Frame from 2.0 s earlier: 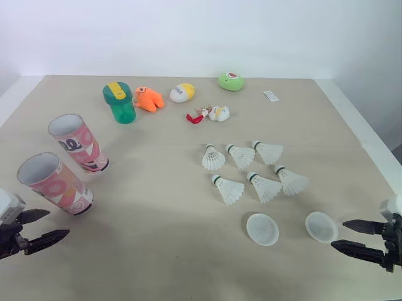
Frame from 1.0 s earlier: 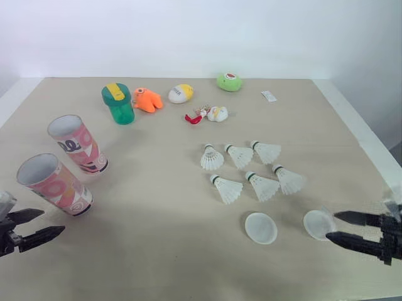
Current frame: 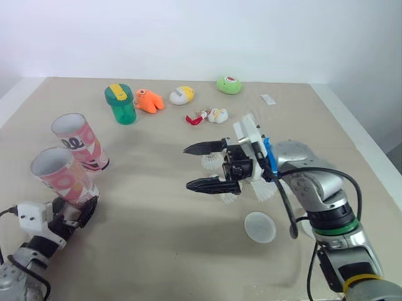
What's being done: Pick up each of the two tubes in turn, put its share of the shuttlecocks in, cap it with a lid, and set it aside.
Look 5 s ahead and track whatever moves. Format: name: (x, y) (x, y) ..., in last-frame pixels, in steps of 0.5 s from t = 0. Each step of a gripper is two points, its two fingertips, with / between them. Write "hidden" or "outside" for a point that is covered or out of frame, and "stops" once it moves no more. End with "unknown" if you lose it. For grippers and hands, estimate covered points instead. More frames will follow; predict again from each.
pink patterned tube: (65, 177) (60, 174) (61, 174) (85, 188) (102, 199) (115, 191) (118, 191) (123, 189) stops
white shuttlecock: (227, 189) (227, 189) (227, 189) (225, 189) (223, 188) (223, 186) (214, 180) (179, 169) (154, 171) hidden hidden
left gripper: (68, 191)/(97, 196) (69, 179)/(98, 182) (70, 179)/(98, 182) (91, 194)/(106, 210) (98, 206)/(101, 230) (107, 197)/(110, 219) (110, 196)/(113, 218) (115, 195)/(118, 216) stops
right gripper: (183, 151)/(186, 186) (179, 145)/(180, 180) (183, 149)/(181, 182) (209, 175)/(201, 205) (229, 192)/(210, 213) (227, 187)/(203, 196) (212, 183)/(205, 185) (179, 174)/(174, 178) (169, 169)/(162, 181) (198, 157)/(181, 175) (205, 152)/(190, 160)

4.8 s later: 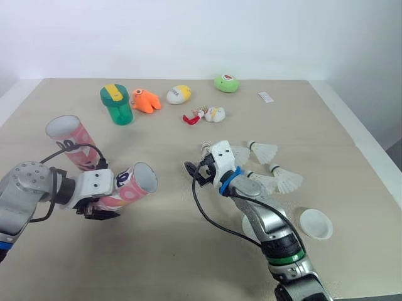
pink patterned tube: (124, 187) (124, 187) (125, 187) (126, 187) (126, 187) (127, 187) (129, 187) (133, 188) (137, 188) stops
pink patterned tube: (79, 144) (79, 144) (79, 144) (79, 144) (79, 144) (79, 144) (79, 144) (82, 145) (86, 145) stops
white shuttlecock: (209, 156) (207, 152) (181, 147) (161, 146) (163, 159) (156, 165) hidden hidden hidden hidden hidden
white shuttlecock: (236, 156) (236, 156) hidden hidden (236, 156) (236, 156) (238, 156) (242, 157) stops
white shuttlecock: (286, 179) (286, 179) hidden hidden hidden (290, 179) hidden (294, 181) stops
left gripper: (117, 194)/(121, 215) (117, 194)/(121, 215) (119, 194)/(122, 215) (119, 194)/(123, 215) (120, 194)/(123, 215) (120, 193)/(124, 215) (122, 194)/(126, 215) (126, 194)/(130, 215) (130, 194)/(134, 215) stops
right gripper: (207, 152)/(185, 163) (203, 150)/(197, 156) (179, 151)/(174, 155) (160, 154)/(155, 158) (160, 167)/(156, 170) (153, 173)/(149, 176) (173, 159)/(164, 178) (232, 173)/(214, 195) (274, 191)/(251, 203) (276, 187)/(249, 194) (261, 183)/(250, 185)

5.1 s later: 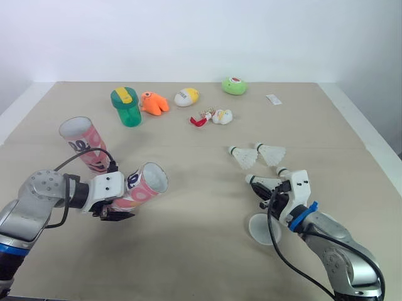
pink patterned tube: (138, 188) (139, 187) (141, 186) (142, 185) (142, 185) (155, 181) (173, 174) (181, 170) stops
white shuttlecock: (264, 184) (195, 166) hidden hidden hidden (168, 171) (177, 162) (181, 156) (181, 157) (181, 157) hidden
white shuttlecock: (294, 181) hidden hidden hidden hidden (283, 181) stops
round white plastic lid: (264, 229) (264, 229) (264, 229) (264, 229) (264, 229) (264, 229) (264, 229) (264, 228) (263, 227) (245, 209) (202, 164)
left gripper: (131, 194)/(135, 215) (133, 193)/(136, 214) (133, 191)/(137, 213) (134, 190)/(138, 212) (135, 190)/(139, 211) (149, 188)/(154, 209) (171, 181)/(182, 198) (184, 176)/(199, 190) stops
right gripper: (258, 182)/(251, 184) (190, 171)/(185, 174) (172, 173)/(169, 177) (154, 175)/(154, 179) (157, 166)/(157, 170) (175, 165)/(175, 170) (221, 178)/(222, 199) (251, 191)/(253, 224) (251, 205)/(252, 225) (235, 194)/(235, 198) (194, 147)/(193, 152)

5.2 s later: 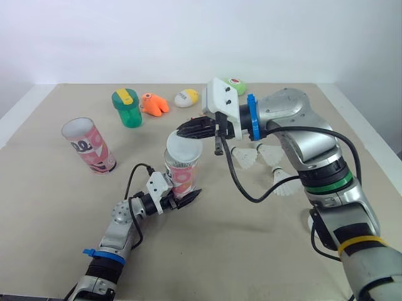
round white plastic lid: (185, 145) (180, 150) (180, 153) (181, 153) (180, 152) (182, 155) (183, 155) (184, 155) (185, 156) (186, 158) (182, 161)
left gripper: (185, 175)/(202, 189) (185, 175)/(202, 189) (185, 175)/(202, 189) (185, 175)/(202, 189) (185, 175)/(202, 190) (185, 175)/(202, 190) (186, 175)/(203, 189) (187, 175)/(204, 189) (188, 176)/(205, 190) (189, 177)/(206, 193) (183, 181)/(197, 201)
right gripper: (177, 129)/(177, 134) (173, 134)/(173, 139) (172, 138)/(172, 143) (171, 138)/(171, 143) (170, 136)/(170, 141) (172, 140)/(173, 145) (173, 142)/(173, 147) (171, 130)/(174, 150) (173, 134)/(175, 155) (177, 152)/(178, 159) (198, 131)/(196, 154)

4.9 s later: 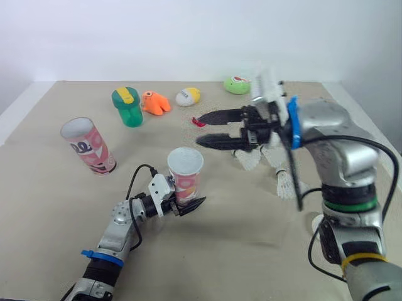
pink patterned tube: (186, 176) (171, 176) (175, 171) (205, 142) (259, 138) (330, 149) (371, 157) (368, 160) (366, 162) stops
pink patterned tube: (89, 145) (73, 147) (73, 147) (78, 144) (80, 143) (80, 143) (80, 143) (80, 143) (80, 143) (82, 142) (83, 137)
white shuttlecock: (289, 183) (282, 181) (282, 181) hidden hidden hidden (282, 179) hidden hidden (281, 178) (281, 178)
round white plastic lid: (185, 161) (171, 161) (172, 154) (210, 119) (270, 114) (345, 130) (389, 140) (389, 143) stops
left gripper: (191, 179)/(206, 198) (151, 189)/(161, 215) (168, 187)/(177, 214) (167, 149)/(178, 178) (185, 136)/(198, 165) (216, 141)/(231, 169) (216, 147)/(233, 171) (168, 154)/(190, 170) (120, 161)/(147, 169) (87, 160)/(112, 161) (87, 149)/(112, 148)
right gripper: (197, 119)/(195, 141) (204, 176)/(197, 204) (186, 174)/(175, 199) (208, 155)/(191, 173) (255, 154)/(235, 164) (318, 164)/(296, 167) (332, 167)/(311, 171) (272, 161)/(256, 177) (212, 154)/(201, 182) (180, 157)/(173, 184) (175, 152)/(166, 179)

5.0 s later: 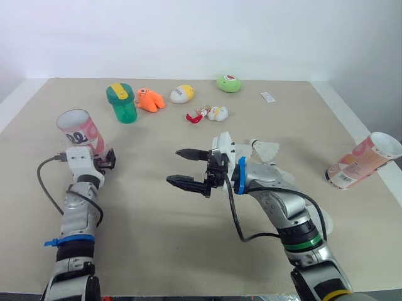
pink patterned tube: (83, 137) (85, 138) (95, 148) (116, 164) (137, 179) (137, 176) (136, 178) (139, 179) (142, 179) (145, 180) (146, 179)
white shuttlecock: (242, 154) (241, 153) (238, 152) (236, 152) (234, 152) (230, 150) (199, 137) (173, 163) hidden hidden hidden
left gripper: (87, 149)/(112, 148) (89, 148)/(114, 148) (97, 157)/(119, 162) (114, 170)/(124, 183) (130, 182)/(130, 203) (131, 181)/(133, 202) (128, 184)/(129, 205) (130, 187)/(131, 208) (132, 186)/(134, 208) (135, 186)/(137, 208) (137, 186)/(139, 207)
right gripper: (175, 152)/(166, 179) (186, 147)/(173, 171) (209, 146)/(191, 163) (224, 150)/(204, 160) (238, 154)/(216, 156) (222, 145)/(217, 149) (196, 143)/(190, 145) (175, 168)/(170, 172) (216, 163)/(199, 178) (259, 177)/(233, 191) (278, 183)/(251, 188)

